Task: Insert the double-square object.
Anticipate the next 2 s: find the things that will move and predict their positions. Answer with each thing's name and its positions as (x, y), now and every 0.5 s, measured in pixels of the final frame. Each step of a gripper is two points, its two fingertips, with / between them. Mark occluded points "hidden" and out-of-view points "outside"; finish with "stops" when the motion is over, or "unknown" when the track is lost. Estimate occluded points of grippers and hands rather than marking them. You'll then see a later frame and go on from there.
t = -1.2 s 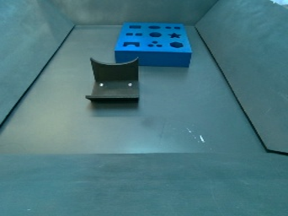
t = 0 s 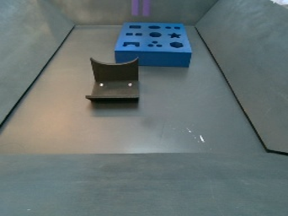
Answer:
purple double-square peg: (140, 5) (141, 10) (137, 15) (134, 21) (133, 30)
robot gripper: outside (130, 7)/(151, 8) (127, 12)/(147, 13) (124, 19)/(144, 20) (124, 28)/(143, 29)

